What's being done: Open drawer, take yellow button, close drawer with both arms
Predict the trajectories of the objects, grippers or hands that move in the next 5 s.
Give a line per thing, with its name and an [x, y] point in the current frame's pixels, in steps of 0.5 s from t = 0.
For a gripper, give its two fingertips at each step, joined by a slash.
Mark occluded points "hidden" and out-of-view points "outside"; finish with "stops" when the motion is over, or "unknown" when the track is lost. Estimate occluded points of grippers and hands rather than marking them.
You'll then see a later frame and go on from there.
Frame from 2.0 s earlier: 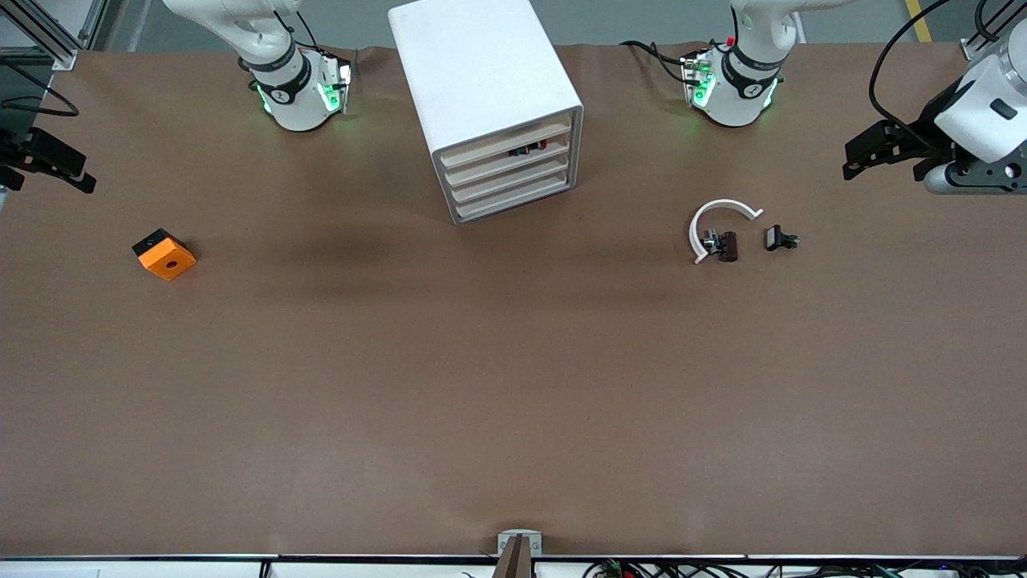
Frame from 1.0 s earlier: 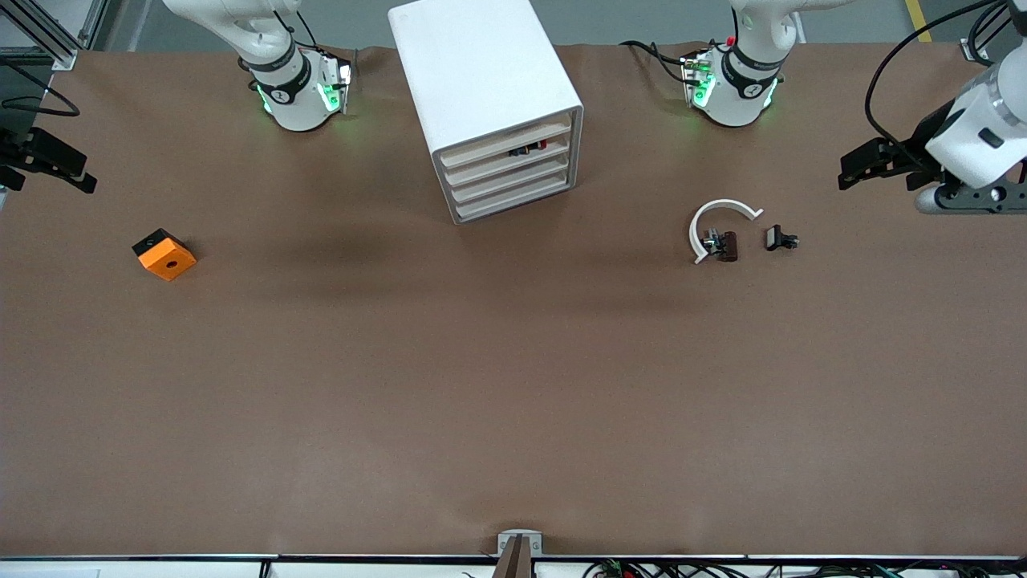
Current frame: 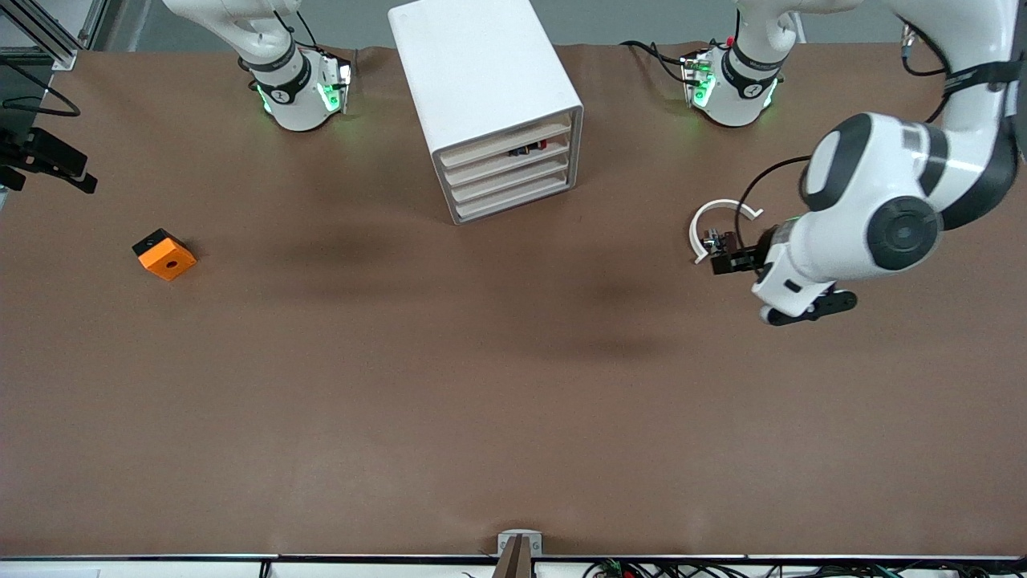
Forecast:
robot's left gripper: [722, 263]/[772, 252] [669, 268]/[712, 242] [622, 249]/[651, 212] [602, 227]/[622, 187] [594, 196]/[606, 163] [588, 180]/[593, 154] [576, 161]/[577, 139] [564, 148]/[564, 130] [556, 141]/[555, 125] [552, 138]/[551, 127] [548, 130]/[547, 123]
robot's right gripper: [25, 185]/[92, 187] [25, 185]/[92, 187] [9, 183]/[79, 186] [8, 184]/[78, 187] [23, 202]/[90, 205] [44, 237]/[108, 240] [42, 238]/[106, 242] [41, 238]/[105, 242] [39, 241]/[104, 246] [58, 258]/[120, 263] [56, 261]/[119, 265]

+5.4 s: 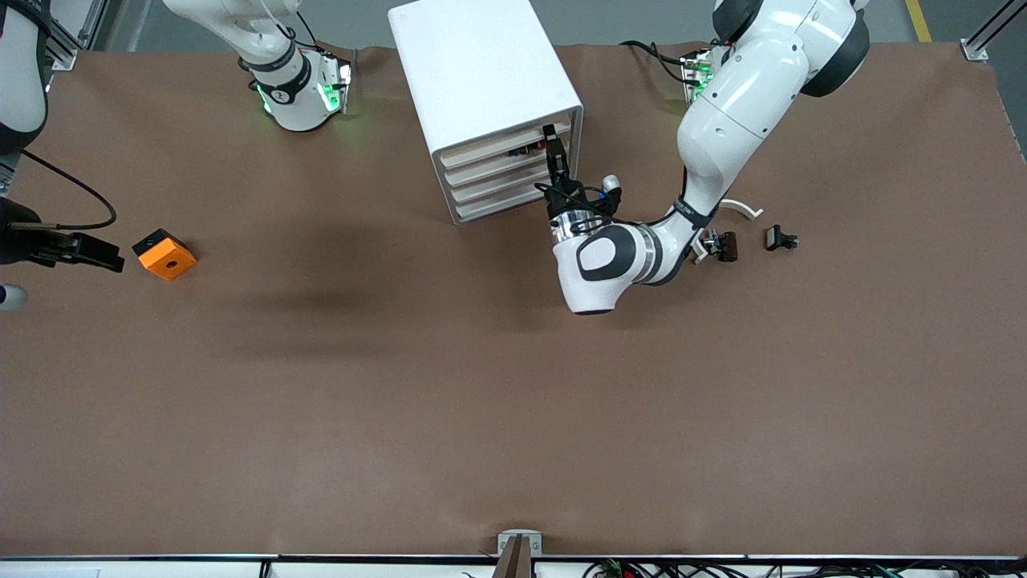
white drawer: [491, 96] [491, 96] [502, 127] [510, 140] [518, 148] [524, 153] [530, 157] [535, 161] [531, 166] [522, 172] [520, 173]
yellow button with black body: hidden hidden [531, 138] [539, 146] [547, 156] [554, 163] [560, 168] [567, 172] [555, 177] [538, 185] [534, 188]
robot's left gripper: [547, 128]/[547, 124] [548, 130]/[548, 127] [559, 148]/[559, 144] [568, 160]/[568, 156] [576, 170]/[576, 166] [582, 179]/[582, 175] [589, 182]/[589, 179] [598, 188]/[598, 184] [606, 187]/[606, 183] [617, 196]/[620, 179] [619, 201]/[623, 180]
robot's right gripper: [56, 261]/[119, 266] [55, 261]/[117, 266] [52, 260]/[114, 265] [52, 260]/[114, 265] [61, 259]/[121, 268] [114, 257]/[169, 274] [179, 248]/[226, 273] [245, 230]/[288, 263] [342, 202]/[377, 243] [413, 177]/[439, 222] [476, 143]/[493, 189]

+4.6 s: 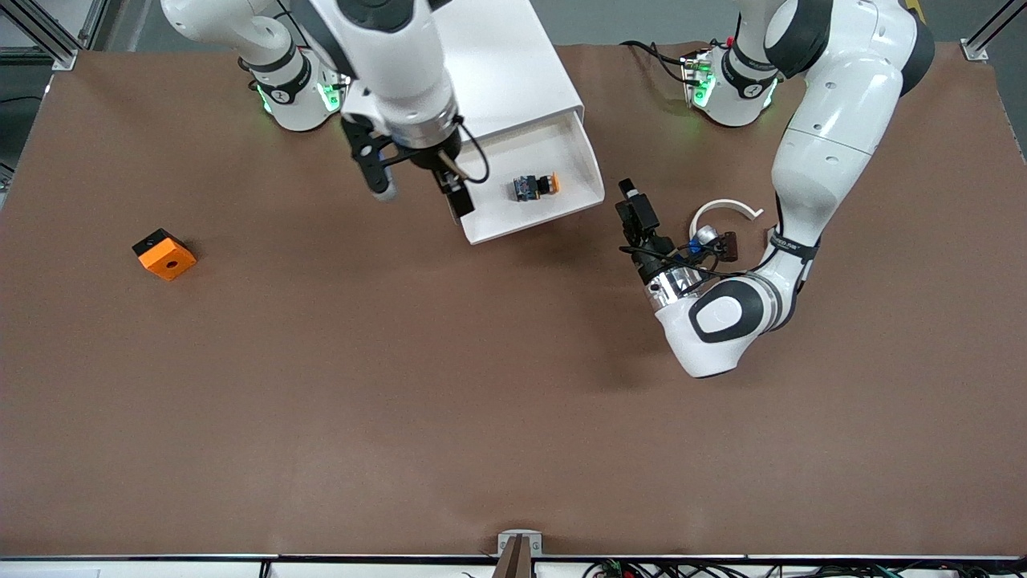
yellow button with black body: [534, 188] [534, 188] [534, 188] [536, 188] [538, 189] [539, 189] [529, 191] [447, 204] [332, 222] [233, 245] [205, 269]
robot's left gripper: [619, 199]/[622, 180] [619, 202]/[624, 181] [638, 214]/[654, 182] [638, 238]/[664, 202] [629, 261]/[664, 230] [637, 277]/[678, 250] [639, 286]/[682, 259] [631, 294]/[676, 272] [594, 283]/[639, 265] [553, 262]/[597, 244] [535, 241]/[578, 224]
robot's right gripper: [437, 166]/[461, 211] [482, 142]/[497, 188] [508, 156]/[518, 201] [513, 168]/[523, 212] [522, 177]/[530, 215] [531, 184]/[535, 203] [522, 186]/[528, 206] [440, 204]/[456, 222] [327, 225]/[350, 237] [218, 256]/[244, 261] [192, 278]/[217, 283]

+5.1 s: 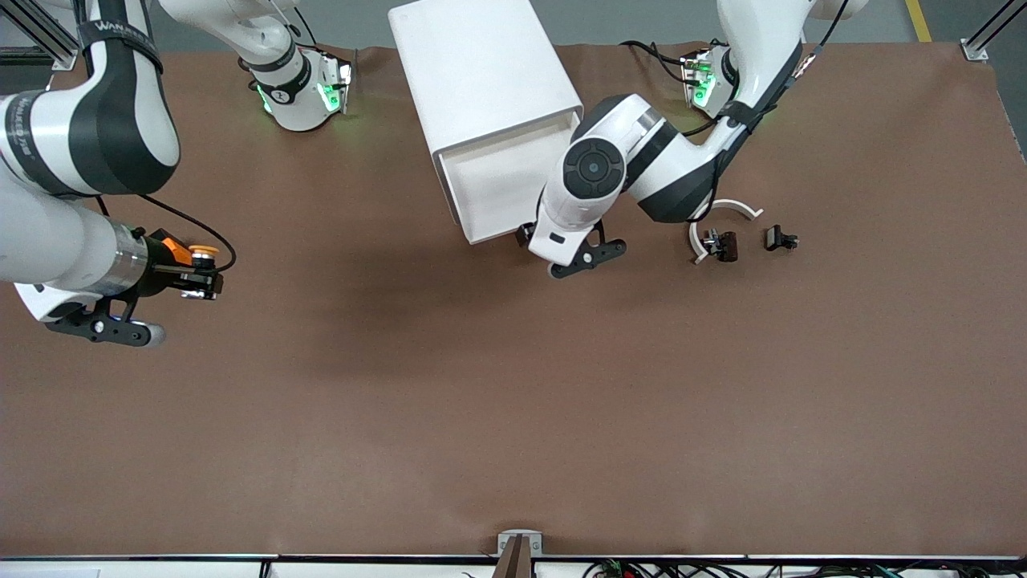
white drawer: [520, 173] [513, 154] [506, 135] [500, 120] [496, 109] [491, 97] stops
yellow button with black body: [202, 271] [191, 284] [180, 296] [179, 307] [187, 316] [195, 325] stops
robot's left gripper: [532, 238]/[575, 221] [515, 217]/[558, 200] [500, 197]/[541, 178] [489, 182]/[529, 162] [485, 175]/[524, 154] [482, 171]/[521, 150] [479, 175]/[518, 153] [505, 223]/[545, 199] [554, 256]/[596, 235] [639, 274]/[685, 258] [717, 260]/[767, 250]
robot's right gripper: [193, 281]/[218, 286] [202, 289]/[224, 294] [195, 303]/[216, 307] [155, 317]/[175, 321] [166, 330]/[185, 333] [185, 333]/[203, 336] [191, 333]/[208, 335] [183, 332]/[215, 336] [166, 330]/[207, 336] [132, 321]/[177, 326] [105, 313]/[156, 312]

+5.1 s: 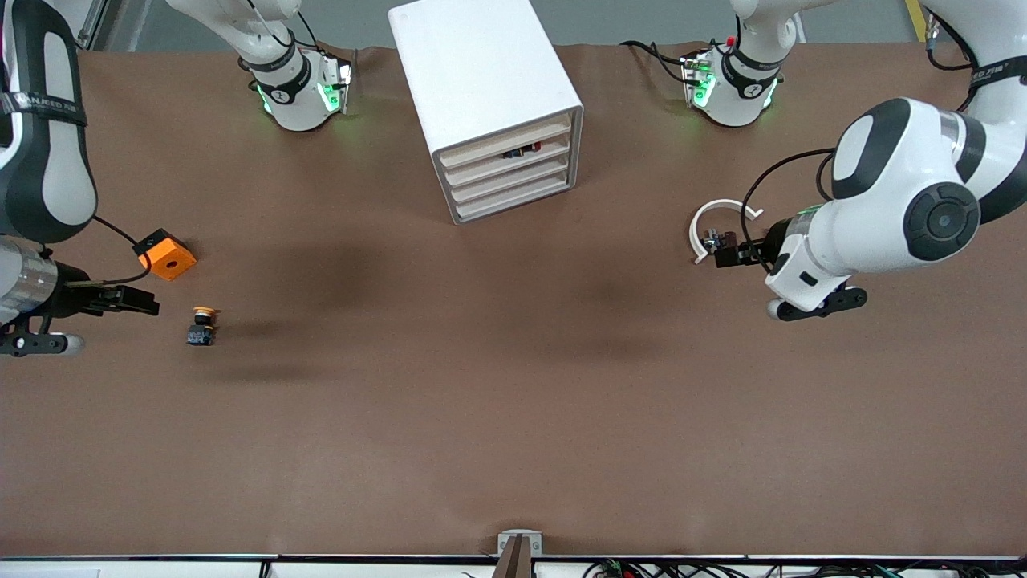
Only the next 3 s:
robot's left gripper: [721, 257]/[771, 248] [749, 244]/[802, 239] [767, 227]/[823, 225] [780, 213]/[835, 212] [813, 180]/[874, 178] [829, 172]/[893, 171] [833, 171]/[897, 170]
robot's right gripper: [102, 310]/[153, 309] [70, 295]/[126, 294] [45, 280]/[105, 282] [52, 275]/[114, 280] [43, 259]/[106, 264] [19, 227]/[84, 233] [16, 199]/[82, 205]

